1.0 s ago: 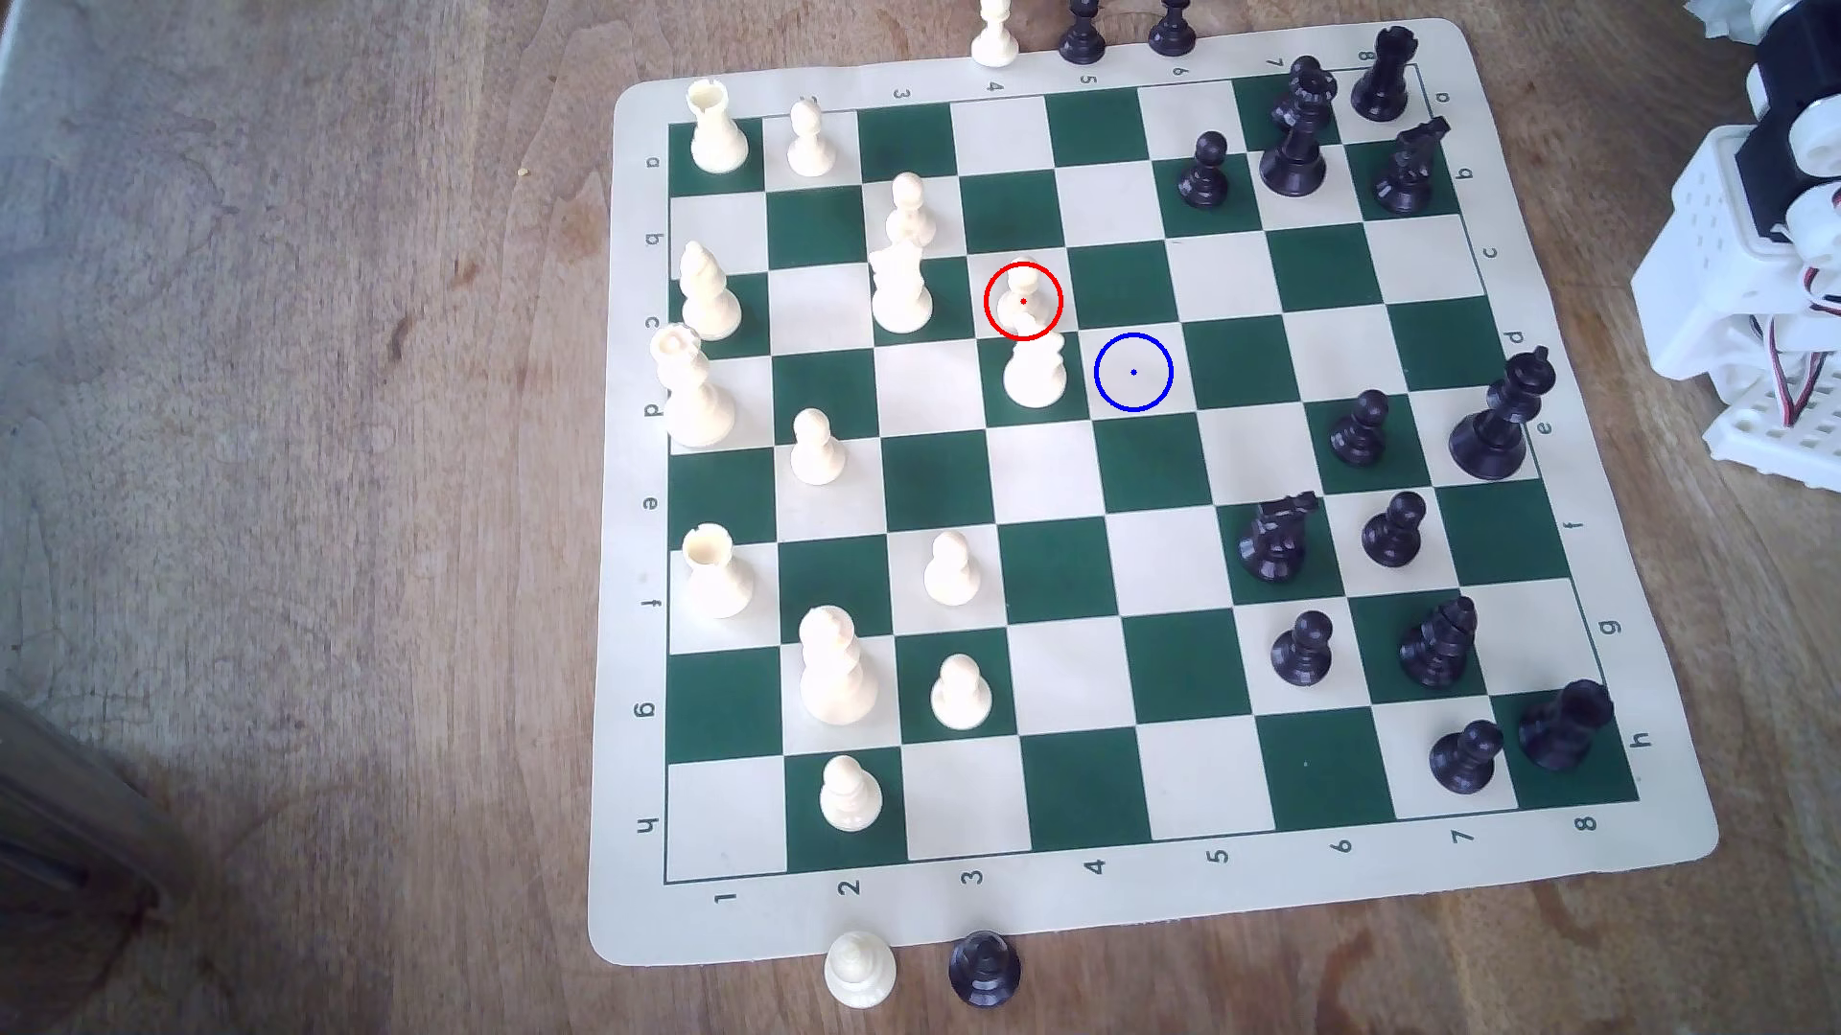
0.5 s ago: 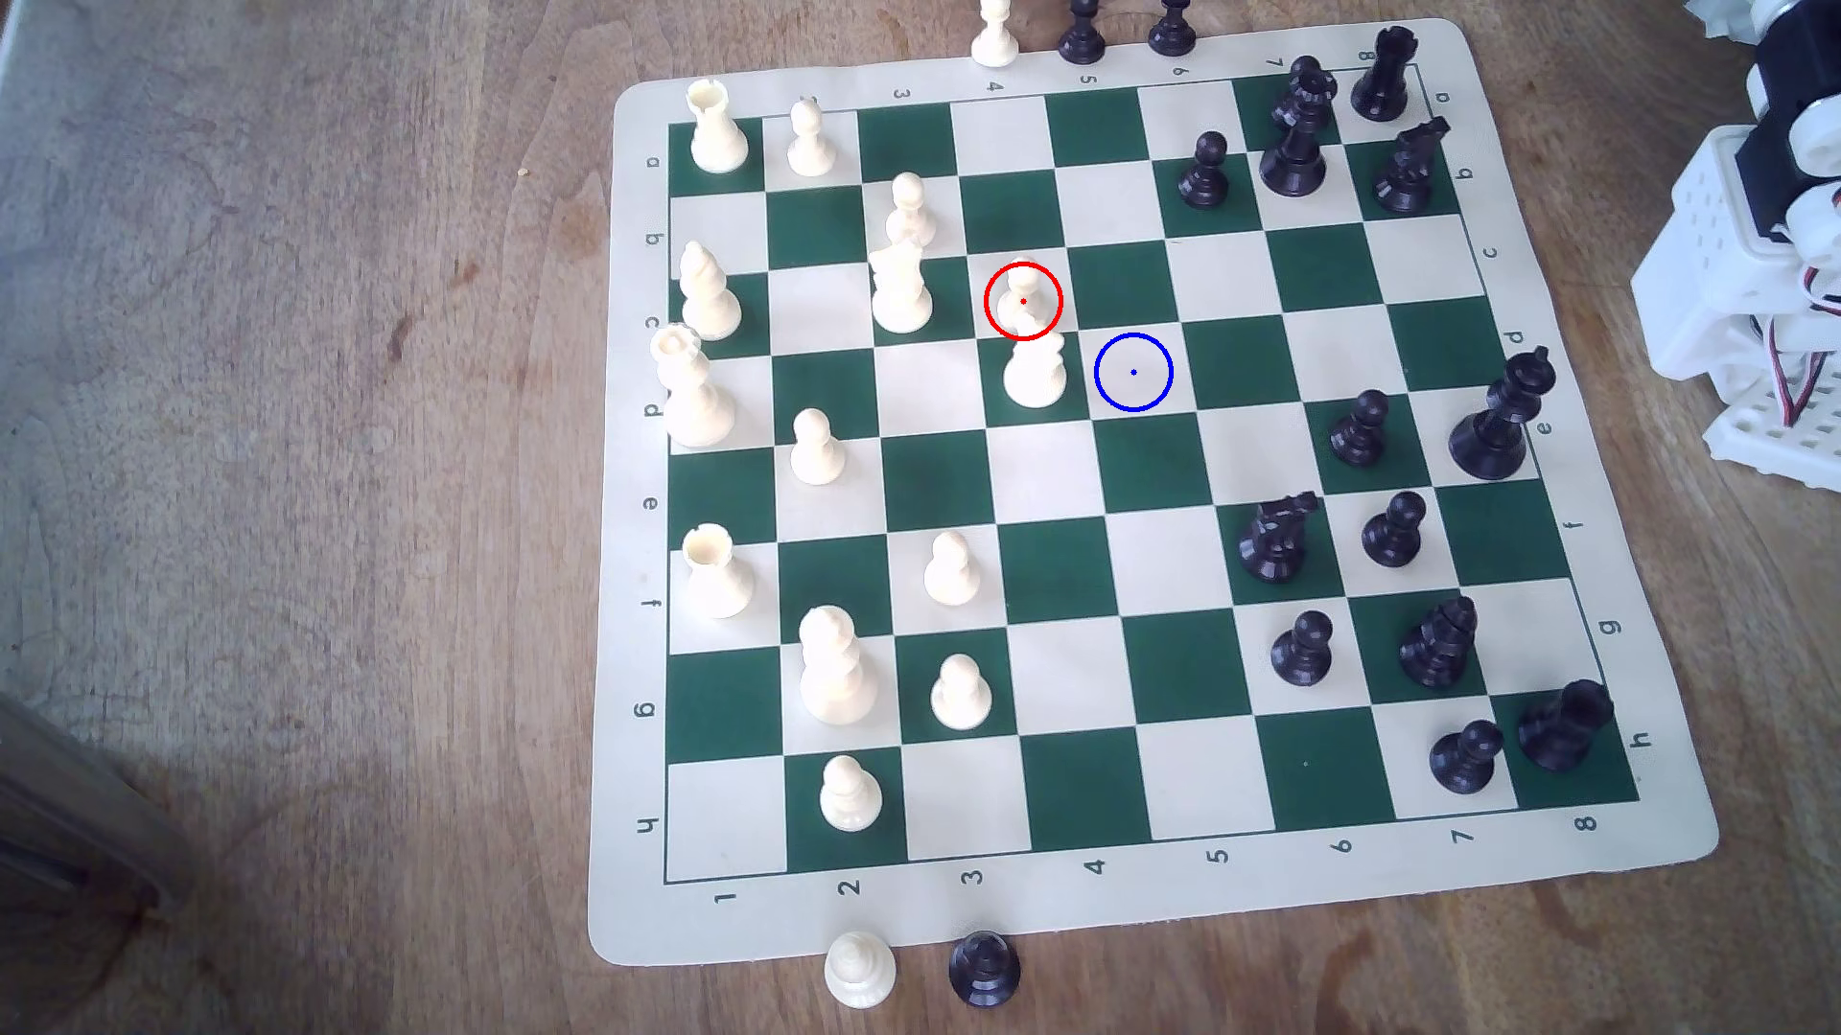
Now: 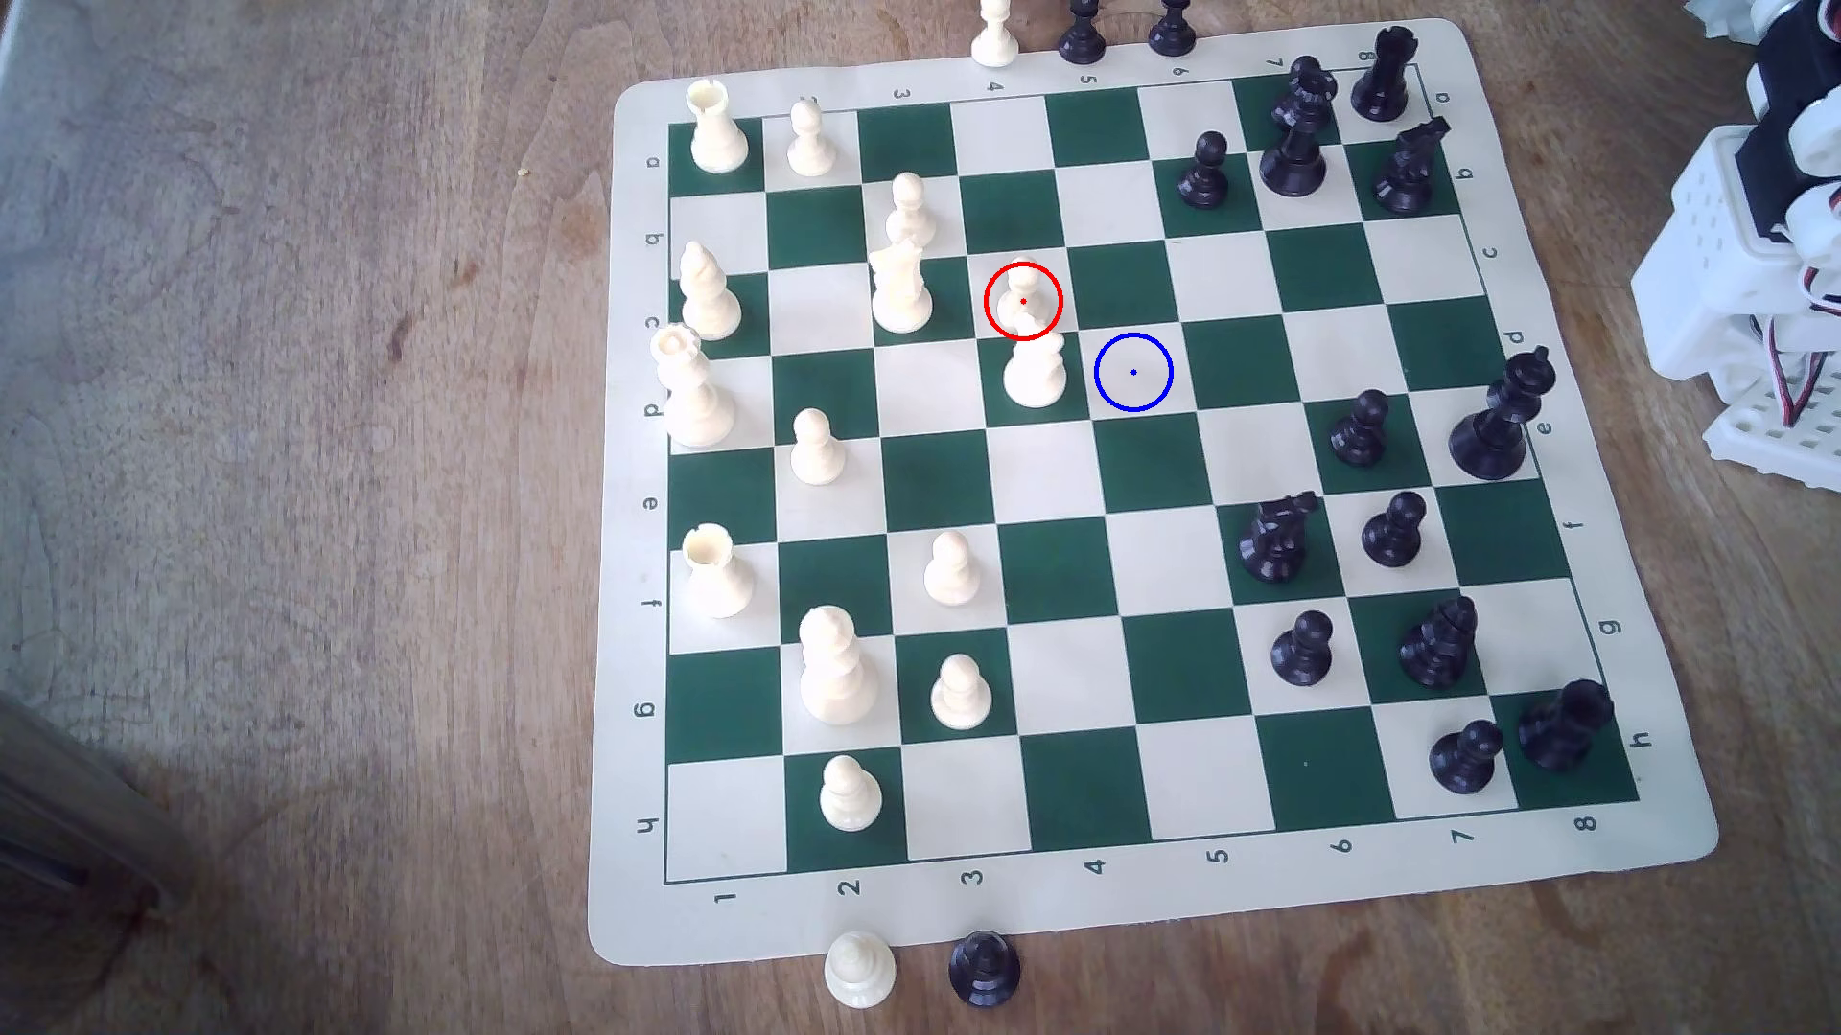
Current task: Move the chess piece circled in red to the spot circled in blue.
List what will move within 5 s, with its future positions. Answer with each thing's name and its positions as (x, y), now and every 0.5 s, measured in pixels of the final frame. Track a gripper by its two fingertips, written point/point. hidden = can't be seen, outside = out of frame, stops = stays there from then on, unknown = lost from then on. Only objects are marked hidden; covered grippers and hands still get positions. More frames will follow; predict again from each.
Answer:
white chess pawn: (1024, 299) (1024, 299) (1024, 299) (1024, 299) (1024, 299) (1024, 299) (1024, 299) (1024, 299) (1024, 247) (1134, 314) (1139, 362)
gripper: outside outside (1189, 89)/(1191, 151) (1073, 189)/(1068, 219) (1027, 232)/(1020, 267) (1016, 251)/(1007, 286) (1010, 251)/(1001, 285) (1013, 256)/(1009, 270) (1006, 216)/(1002, 230) (1156, 314)/(1156, 329) (1117, 332)/(1118, 348)

